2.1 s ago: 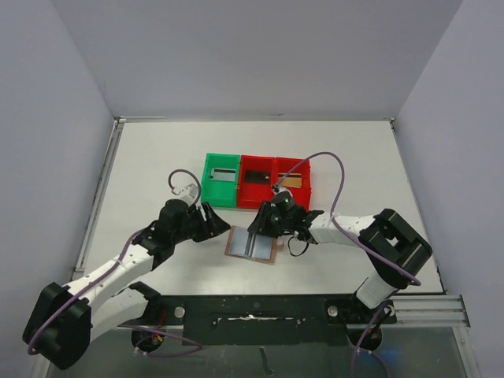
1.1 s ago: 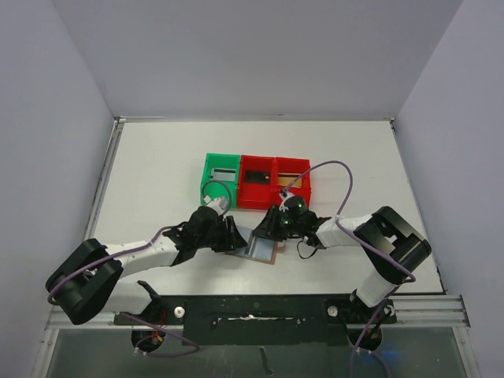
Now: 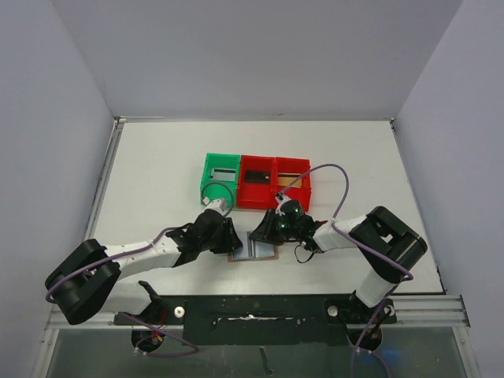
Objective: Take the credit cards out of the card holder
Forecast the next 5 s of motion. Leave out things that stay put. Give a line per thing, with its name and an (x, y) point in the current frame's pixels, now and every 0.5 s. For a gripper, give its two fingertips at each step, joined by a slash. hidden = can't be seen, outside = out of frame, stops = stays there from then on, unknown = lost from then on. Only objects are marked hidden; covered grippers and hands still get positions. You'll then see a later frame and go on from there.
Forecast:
silver card with black stripe: (263, 245) (263, 247) (266, 249) (267, 249) (267, 249) (268, 248) (268, 248) (269, 248) (268, 248) (268, 242) (272, 222)
robot's left gripper: (236, 245)/(242, 244) (236, 244)/(243, 244) (238, 244)/(245, 243) (234, 245)/(241, 244) (249, 240)/(251, 240) (247, 246)/(248, 246) (247, 245)/(248, 245) (247, 246)/(248, 245) (247, 246)/(248, 246) (246, 246)/(247, 246) (238, 245)/(244, 244)
robot's right gripper: (249, 238)/(251, 238) (253, 239)/(253, 239) (261, 240)/(261, 240) (263, 240)/(263, 240) (262, 240)/(262, 240) (262, 239)/(263, 239) (256, 244)/(259, 245) (261, 245)/(262, 245) (258, 245)/(259, 246) (265, 241)/(265, 241) (276, 222)/(276, 222)

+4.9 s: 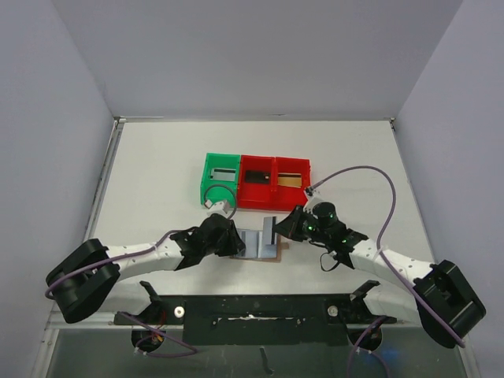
silver card with black stripe: (269, 231) (275, 204) (273, 190) (273, 187) hidden hidden hidden hidden hidden hidden hidden
robot's left gripper: (241, 246)/(245, 246) (220, 228)/(230, 225) (202, 231)/(214, 228) (194, 220)/(208, 216) (185, 218)/(205, 216) (162, 215)/(184, 207) (146, 211)/(165, 199) stops
robot's right gripper: (273, 228)/(273, 228) (278, 200)/(278, 200) (273, 188)/(273, 188) (269, 180)/(269, 180) (276, 183)/(276, 183) (244, 171)/(244, 171) (226, 175)/(226, 175) (222, 169)/(222, 169) (222, 172)/(222, 172) (225, 173)/(225, 173) (226, 176)/(226, 175)

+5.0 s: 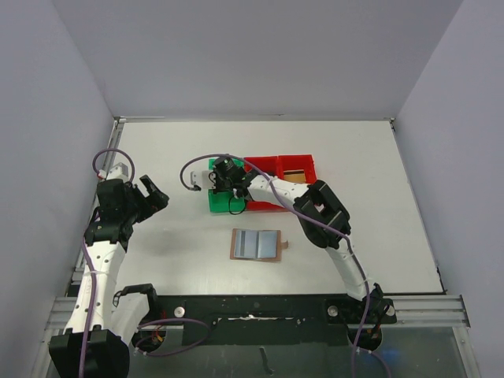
robot's left gripper: (147, 208)/(167, 197) (147, 208)/(167, 197) (147, 208)/(167, 197) (148, 209)/(168, 197) (155, 209)/(174, 199) (161, 211)/(178, 202) (169, 209)/(185, 203) (170, 210)/(185, 204) (199, 216)/(213, 214) (227, 231)/(238, 228) (237, 236)/(245, 234)
robot's right gripper: (226, 176)/(226, 175) (227, 180)/(227, 169) (227, 180)/(228, 166) (226, 182)/(227, 167) (242, 150)/(262, 137) (261, 201)/(278, 203) (248, 229)/(260, 231) (248, 235)/(255, 236) (254, 238)/(255, 239) stops

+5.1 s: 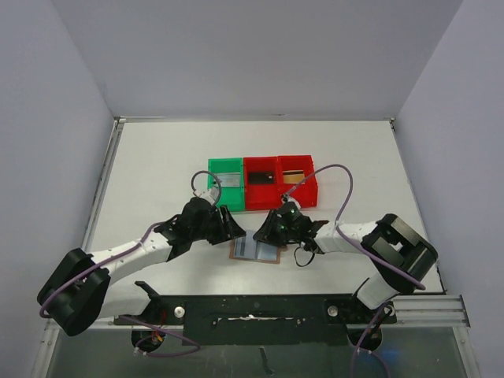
robot's left gripper: (237, 236)/(245, 233) (230, 234)/(238, 231) (231, 237)/(239, 234) (238, 238)/(246, 236) (235, 238)/(242, 235) (233, 236)/(240, 233) (242, 238)/(249, 236) (240, 240)/(249, 237) (244, 246)/(251, 243) (251, 241)/(258, 239) (262, 245)/(269, 244)
robot's right gripper: (254, 238)/(258, 239) (249, 237)/(254, 238) (254, 238)/(254, 238) (255, 238)/(255, 238) (247, 235)/(257, 237) (256, 237)/(257, 237) (258, 238)/(258, 238) (259, 238)/(259, 238) (259, 238)/(259, 238) (256, 234)/(264, 238) (282, 222)/(292, 228)

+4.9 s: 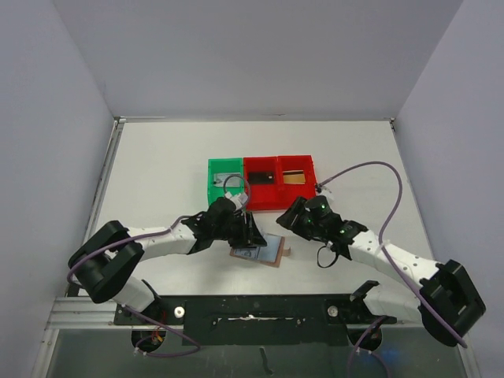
robot's left gripper: (260, 245)/(266, 244) (257, 238)/(265, 236) (251, 238)/(259, 236) (258, 244)/(266, 242) (260, 244)/(268, 243) (260, 245)/(269, 244) (259, 245)/(268, 244) (260, 245)/(266, 244) (255, 243)/(264, 242) (259, 244)/(267, 243) (260, 246)/(268, 244)
robot's right gripper: (278, 221)/(288, 227) (284, 227)/(290, 231) (269, 240)/(272, 241) (273, 244)/(274, 245) stops

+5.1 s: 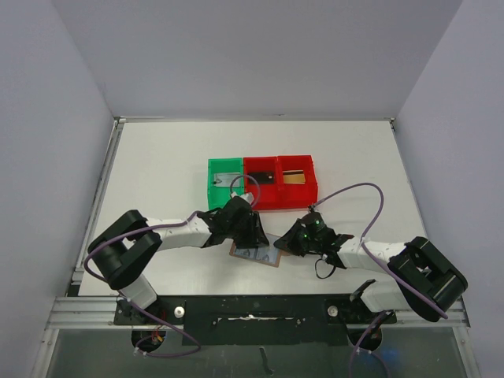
robot's left gripper: (261, 245)/(268, 244) (260, 246)/(264, 244) (262, 250)/(262, 250) (263, 252)/(263, 252) (261, 250)/(261, 250) (259, 251)/(259, 251) (259, 250)/(262, 249) (261, 250)/(263, 249) (265, 251)/(265, 251) (258, 249)/(258, 249) (262, 251)/(268, 249)

